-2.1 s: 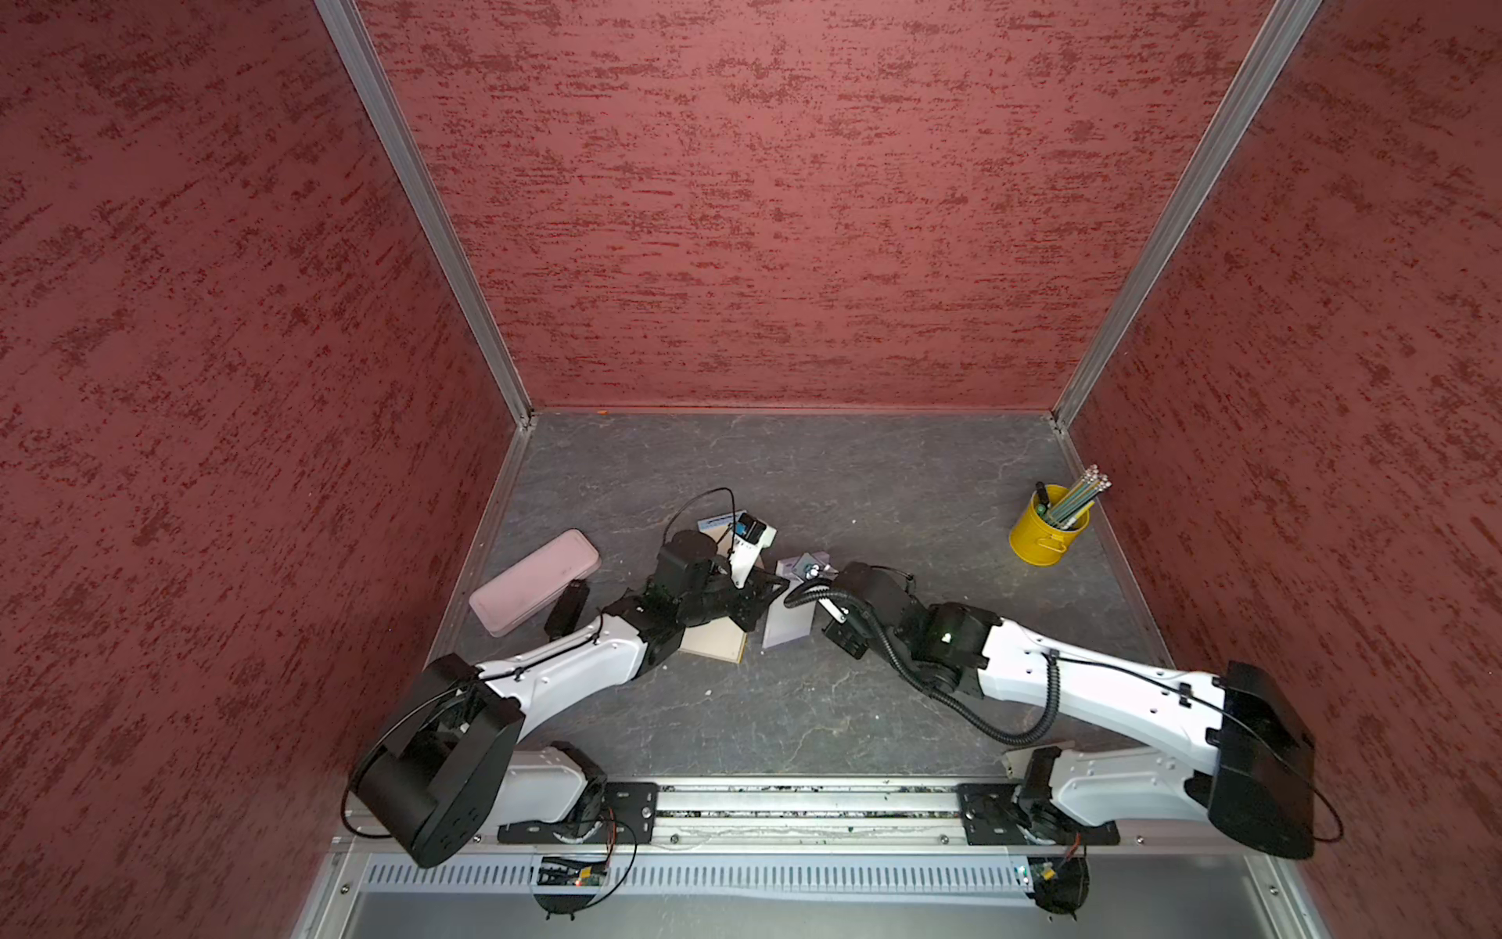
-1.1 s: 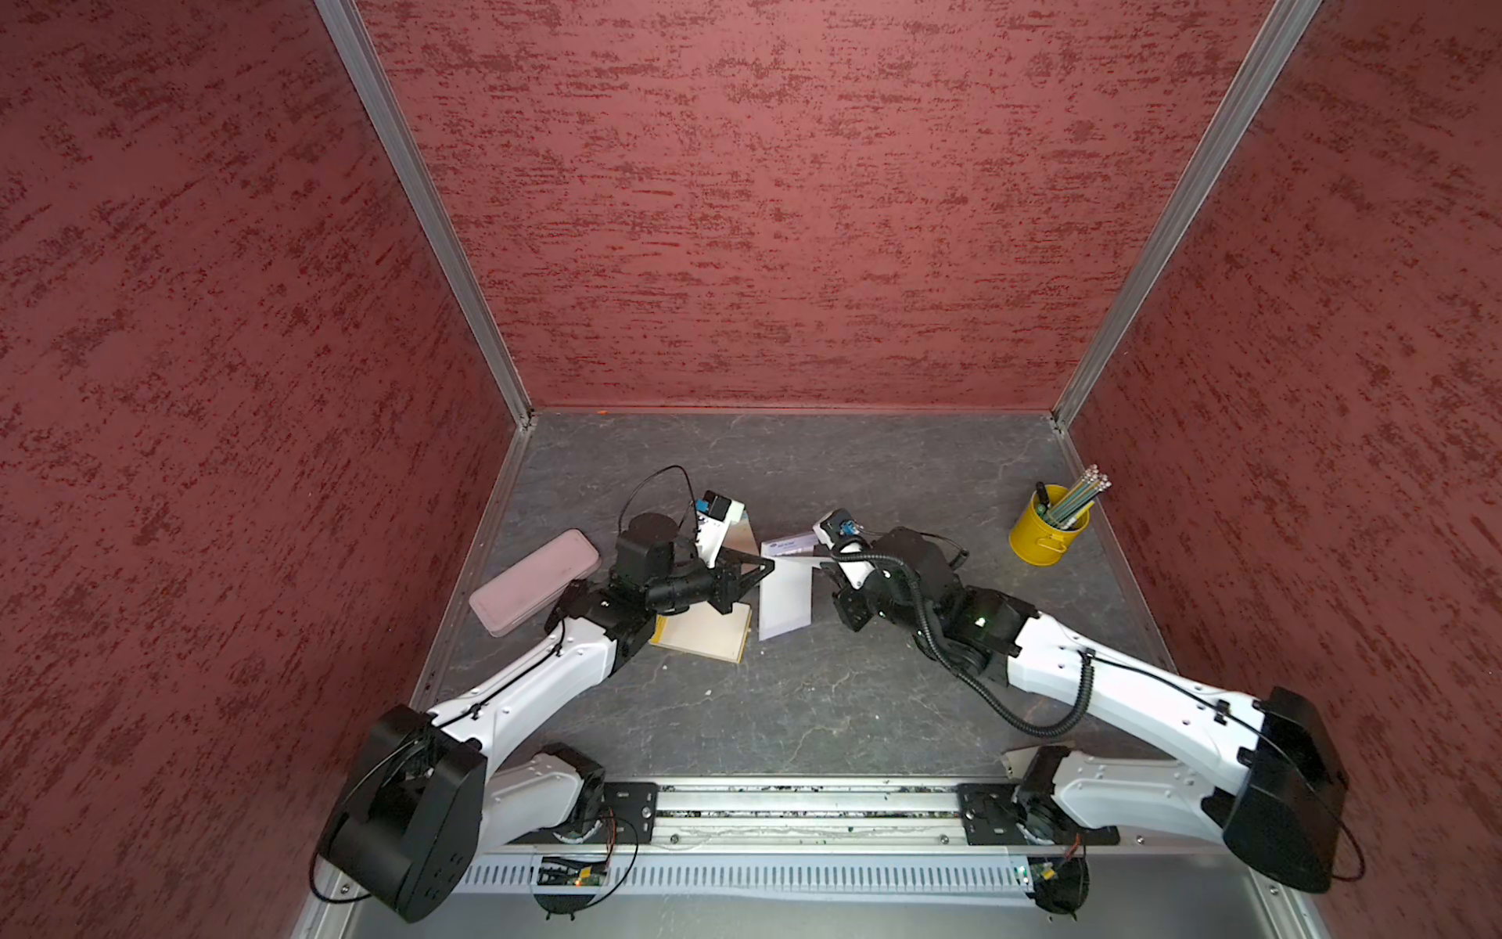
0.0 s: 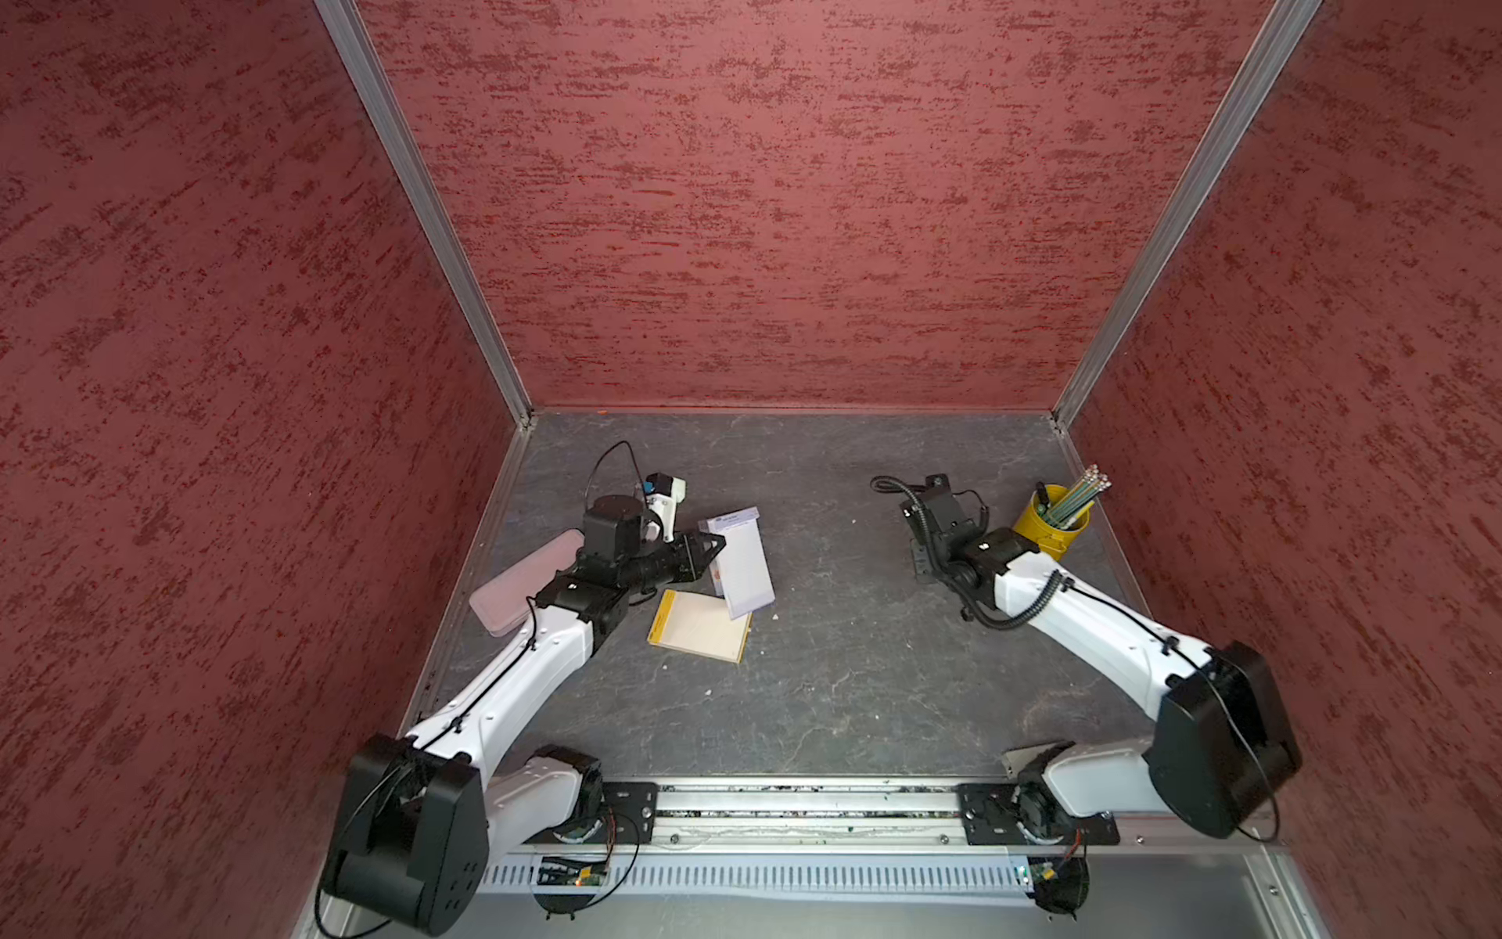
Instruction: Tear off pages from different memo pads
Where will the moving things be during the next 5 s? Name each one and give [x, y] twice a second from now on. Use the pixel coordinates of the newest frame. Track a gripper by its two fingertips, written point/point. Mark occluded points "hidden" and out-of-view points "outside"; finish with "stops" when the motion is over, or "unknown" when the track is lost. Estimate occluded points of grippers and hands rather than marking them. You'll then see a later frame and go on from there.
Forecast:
lavender memo pad: [742, 561] [760, 559] [755, 553] [780, 566] [781, 568] [805, 554] [871, 545] [900, 547] stops
lavender memo page: hidden hidden [928, 630] [928, 631] [943, 631] [960, 627] [960, 627] [960, 627] [960, 627] [960, 627] hidden
yellow-edged cream memo pad: [699, 624] [699, 624] [699, 624] [699, 624] [699, 624] [699, 624] [699, 624] [699, 624] [699, 624] [678, 631] [634, 647]
robot's left gripper: [722, 542]/[723, 542] [744, 538]/[746, 537] [731, 532]/[733, 532] [760, 542]/[762, 542] [764, 545]/[766, 545] [790, 531]/[792, 531] [863, 515]/[864, 514] [859, 522]/[880, 519] [745, 532]/[772, 528] [620, 551]/[670, 529] [597, 554]/[637, 529]
robot's right gripper: [944, 549]/[944, 549] [938, 602]/[944, 600] [888, 616]/[923, 608] [857, 596]/[886, 603] [884, 606]/[912, 616] [907, 605]/[940, 615] [934, 572]/[967, 585] [930, 585]/[962, 598] [841, 591]/[867, 598] [749, 597]/[778, 603] [672, 624]/[698, 627]

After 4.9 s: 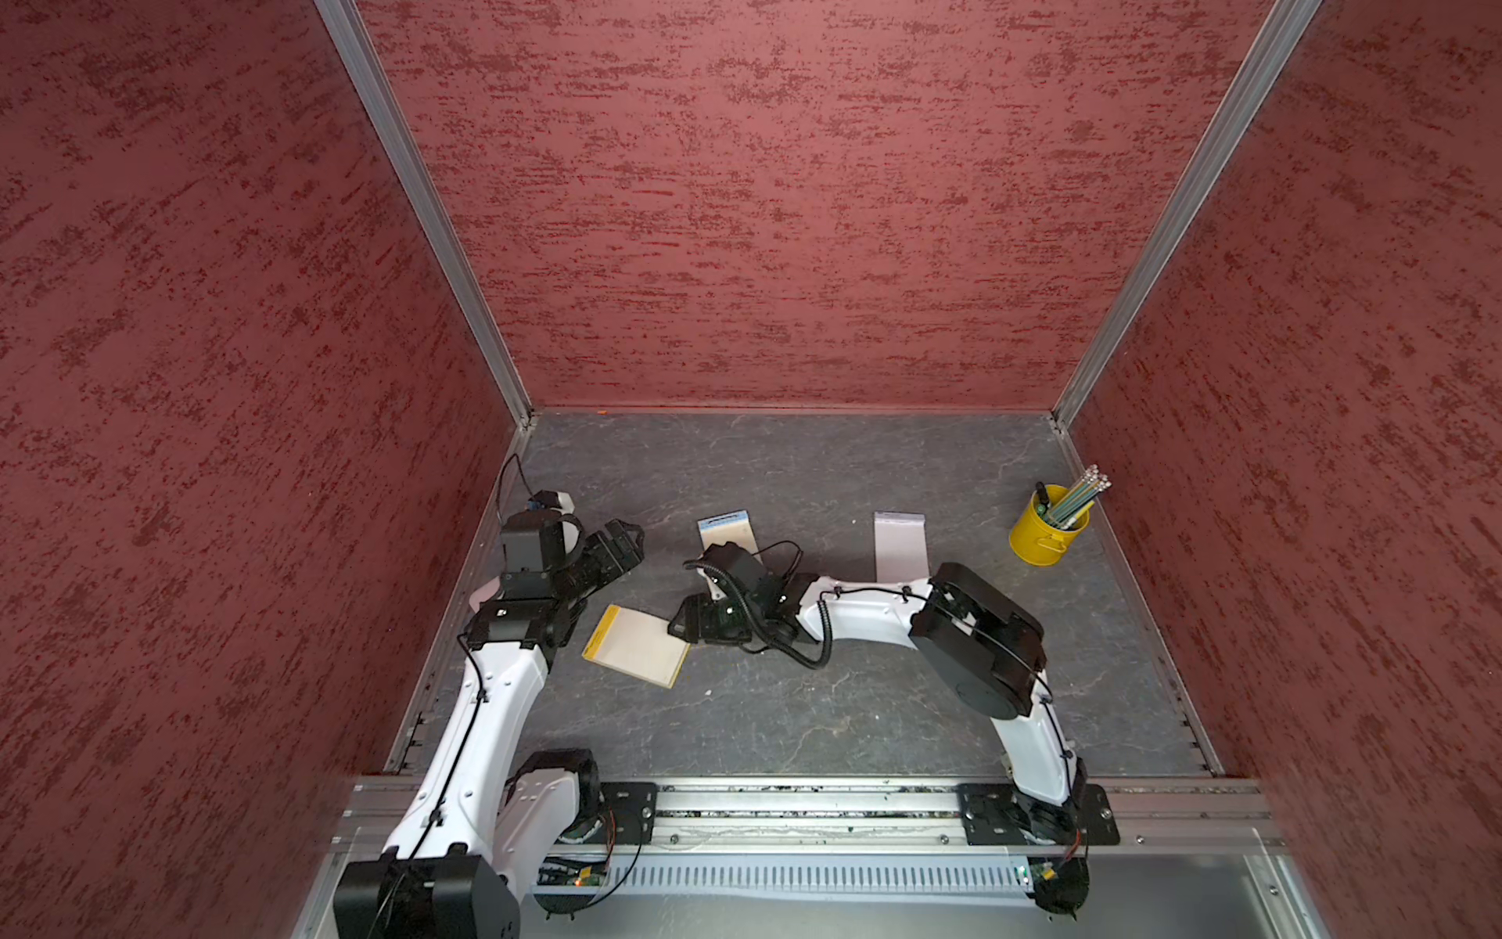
blue-edged cream memo pad: [732, 552] [732, 552] [732, 552] [732, 552] [732, 552] [732, 552] [732, 552] [732, 552] [732, 552] [742, 552] [787, 555]
blue-edged cream memo page: [732, 554] [732, 554] [732, 554] [732, 554] [732, 554] [732, 554] [732, 554] [732, 554] [733, 554] [744, 553] [787, 558]
robot's left gripper: [598, 558]/[640, 532] [674, 569]/[712, 554] [698, 572]/[725, 558] [714, 575]/[729, 567] [716, 575]/[729, 569] [719, 577]/[728, 572] [720, 577]/[728, 573] [721, 577]/[728, 573] [720, 576]/[727, 573] [721, 577]/[727, 574] [708, 555]/[729, 541]
robot's right gripper: [673, 624]/[699, 626] [764, 552]/[789, 558] [759, 568]/[779, 572] [749, 560]/[760, 562] [757, 564]/[767, 565] [751, 562]/[772, 563] [761, 566]/[773, 566] [760, 567]/[770, 567] [756, 561]/[763, 561] [757, 560]/[759, 561] [806, 552]/[806, 552]

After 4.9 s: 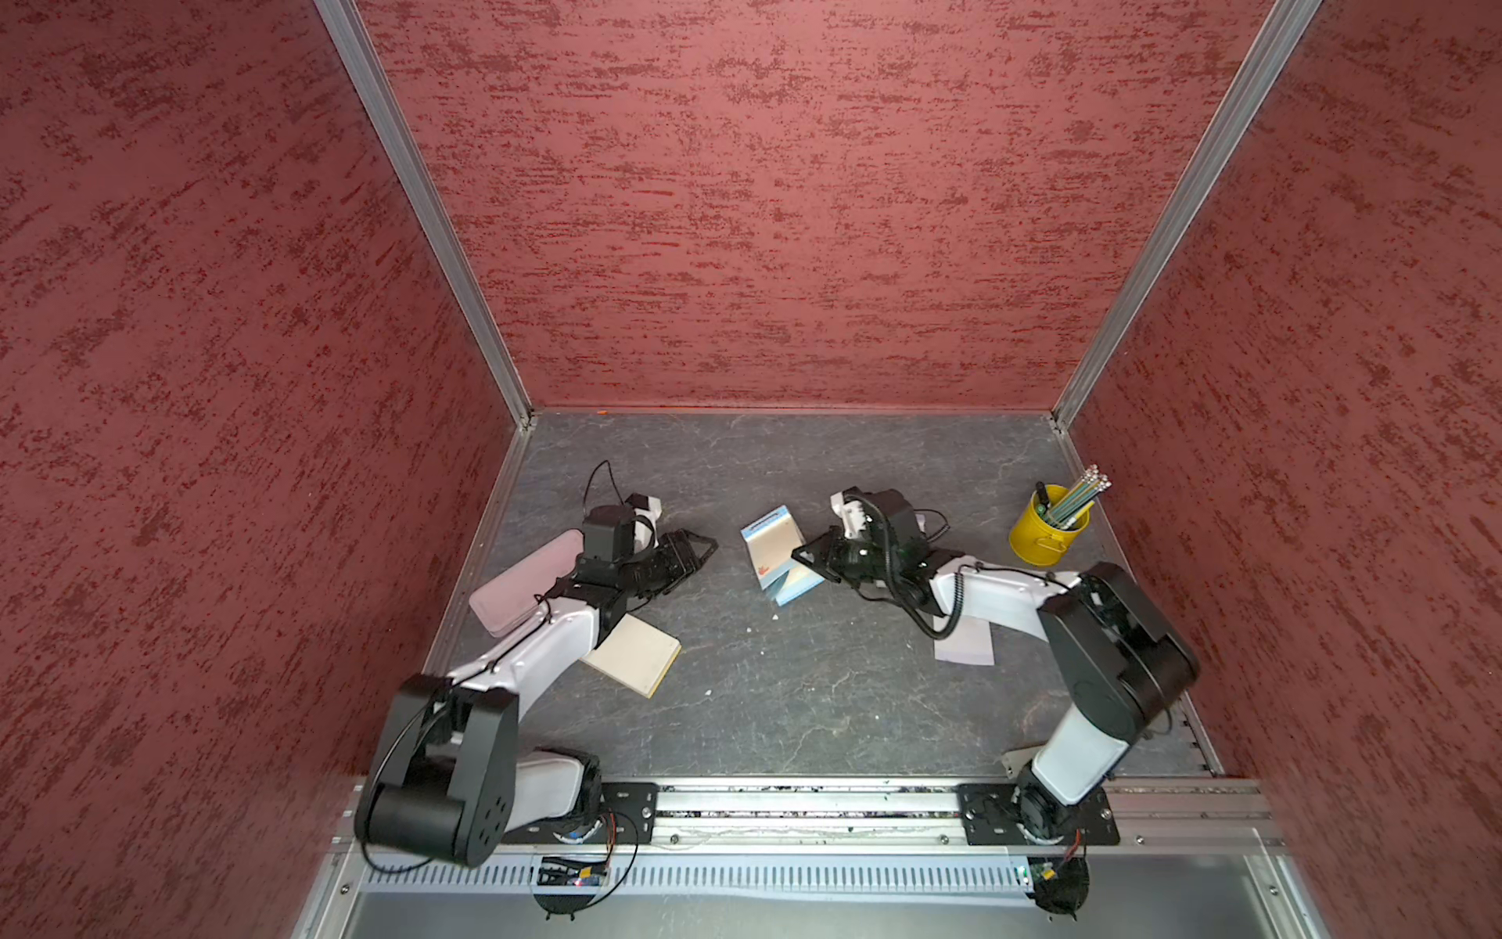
blue-edged cream memo pad: [781, 554] [807, 560] [811, 560] [810, 559] [798, 544] [793, 540] [800, 540] [793, 546] [776, 547] [762, 550] [756, 554]
blue-edged cream memo page: [781, 556] [807, 562] [812, 562] [812, 561] [799, 546] [793, 545] [800, 542] [794, 550] [781, 552] [769, 555] [763, 559]
robot's left gripper: [698, 560]/[717, 545] [760, 581]/[781, 565] [785, 570]/[798, 553] [783, 554]/[789, 544] [776, 537]/[777, 535] [781, 536]/[782, 535] [784, 536]/[785, 536] [767, 528]/[770, 523] [771, 521]/[771, 521] [755, 531]/[756, 530] [756, 528]/[757, 528]
robot's right gripper: [794, 553]/[794, 553] [819, 549]/[819, 549] [817, 547]/[818, 547] [817, 546]/[817, 547] [817, 561]/[817, 561] [817, 568]/[827, 579] [816, 556]/[817, 558] [811, 563]/[811, 563] [804, 565]/[807, 568] [784, 588]/[812, 574] [767, 610]/[803, 575]

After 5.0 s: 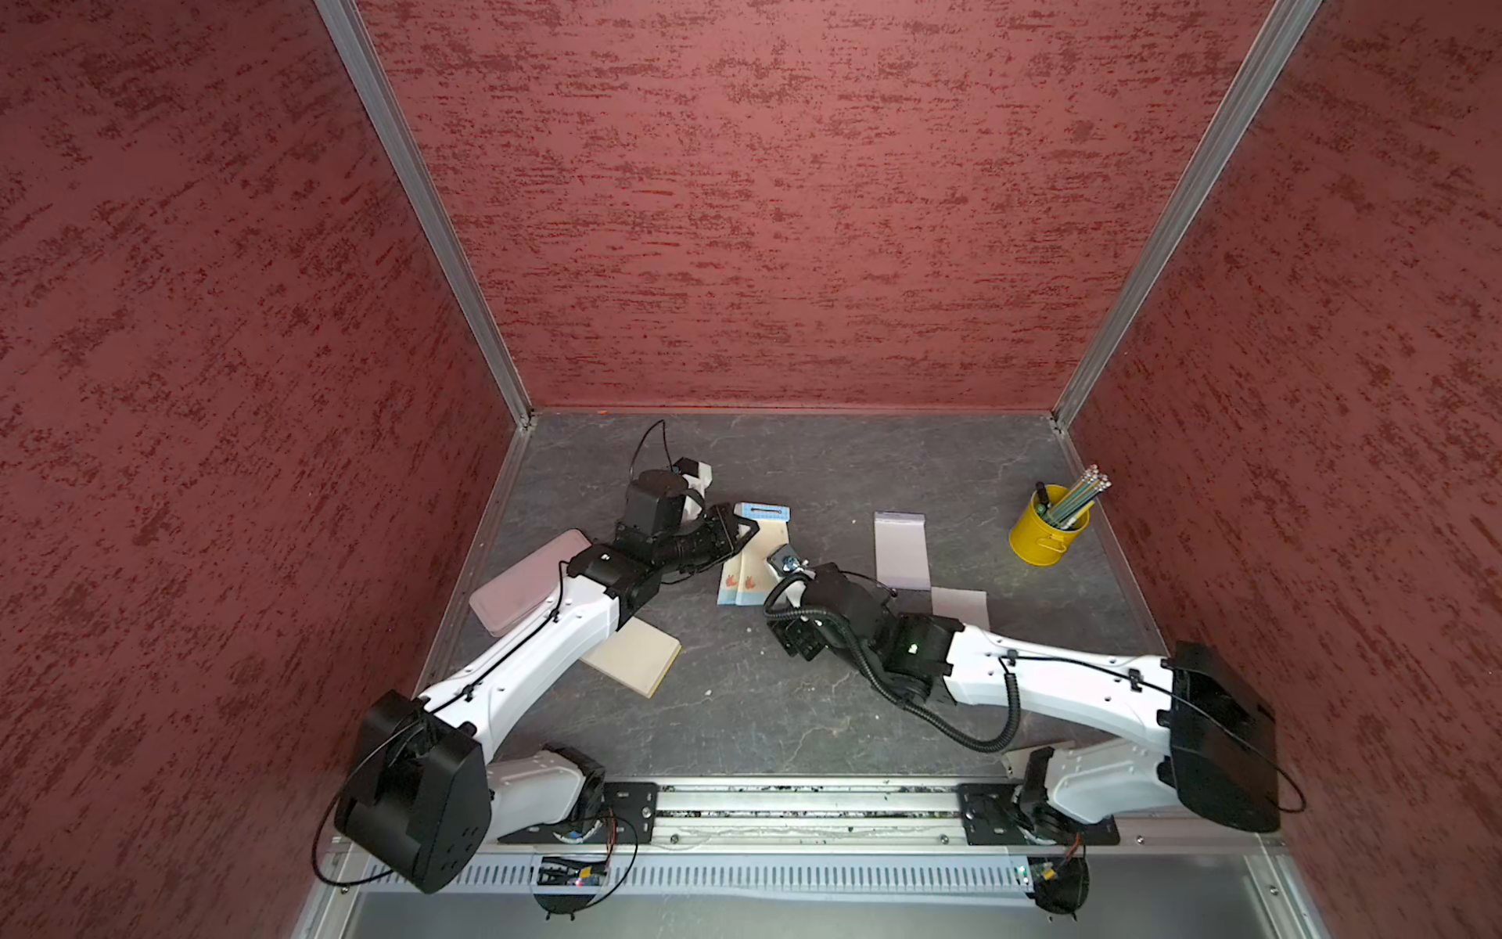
robot's right gripper: [767, 610]/[803, 575] [770, 605]/[794, 582] [765, 611]/[789, 586] [763, 617]/[793, 584] [764, 620]/[794, 585] [768, 614]/[788, 591] [769, 607]/[792, 583] [774, 589]/[789, 575] [786, 568]/[787, 567] stops

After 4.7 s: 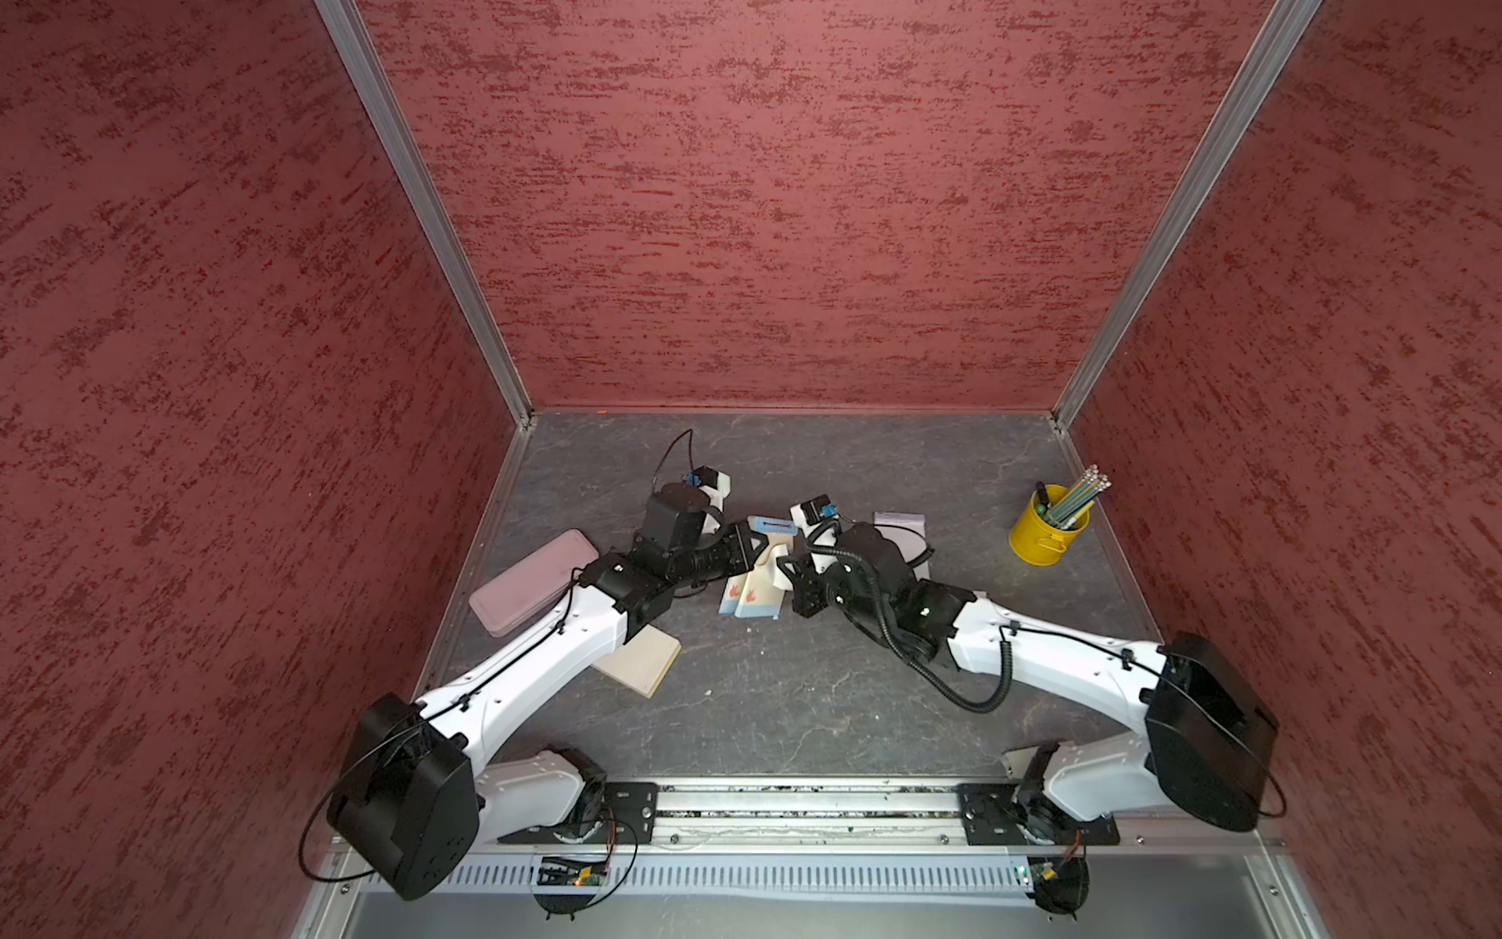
blue-edged cream memo pad: [758, 568] [743, 565] [728, 562] [735, 562] [748, 564] [760, 565] [764, 569] [757, 574] [763, 594] [776, 602] [791, 604]
blue-edged cream memo page: [765, 570] [751, 568] [737, 566] [743, 567] [753, 569] [763, 570] [767, 572] [763, 580] [768, 595] [780, 601] [793, 603]
robot's left gripper: [765, 542]/[766, 541] [762, 546]/[763, 545] [719, 534]/[720, 533] [737, 534]/[738, 534] [747, 531]/[748, 530] [764, 540]/[765, 539] [767, 541]/[768, 540] [764, 543]/[772, 537] [736, 541]/[755, 532] [726, 560]/[750, 564] [752, 588]/[778, 603]
robot's right gripper: [780, 560]/[780, 560] [774, 564]/[774, 564] [803, 563]/[829, 553] [804, 586]/[834, 570] [777, 604]/[809, 579] [775, 576]/[782, 570] [775, 578]/[790, 566] [786, 572]/[786, 572] [796, 561]/[796, 561] stops

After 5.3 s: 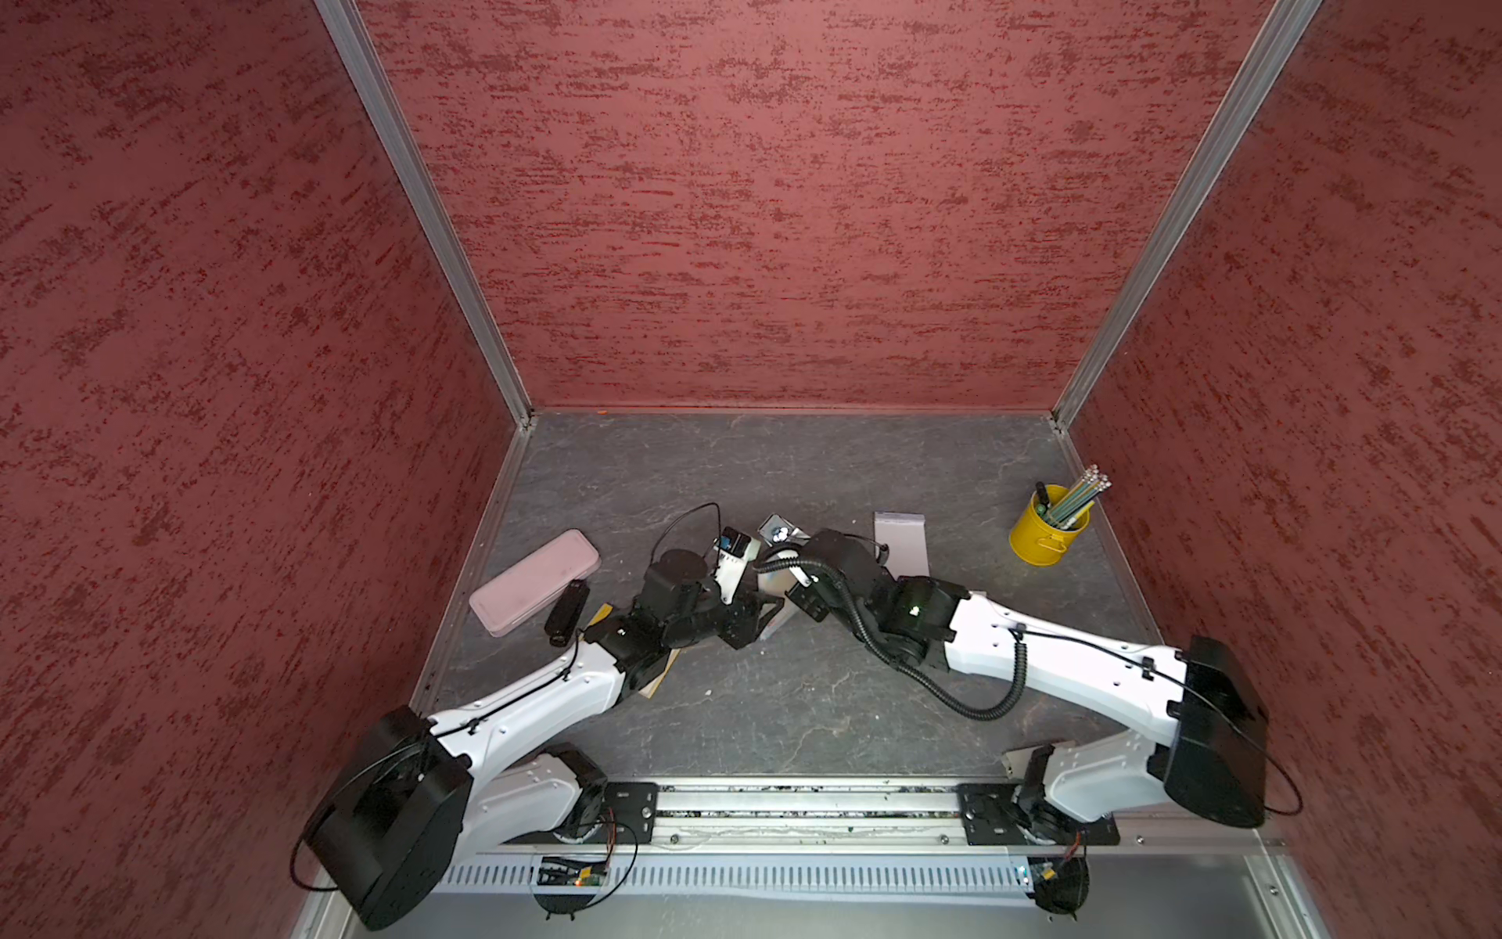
blue-edged cream memo pad: [784, 599] [786, 599] [785, 594] [784, 587] [749, 579] [721, 559] [739, 560] [757, 561] [801, 555] [854, 547] [859, 559]
blue-edged cream memo page: [786, 599] [788, 599] [789, 592] [796, 562] hidden hidden hidden hidden [893, 631] stops
robot's left gripper: [762, 590]/[783, 603] [770, 587]/[779, 593] [768, 583]/[771, 585] [764, 575]/[767, 576] [728, 568]/[731, 568] [702, 554]/[705, 552] [733, 558]/[735, 556] [740, 553]/[743, 551] [775, 538]/[778, 537] [834, 536]/[837, 535] [834, 547]/[837, 545]
robot's right gripper: [798, 551]/[798, 551] [796, 546]/[796, 546] [798, 544]/[798, 544] [815, 528]/[815, 528] [856, 508]/[856, 508] [876, 542]/[876, 542] [879, 607]/[879, 607] [855, 635]/[878, 621] [856, 603]/[891, 591] [880, 585]/[916, 583] [883, 582]/[918, 582]

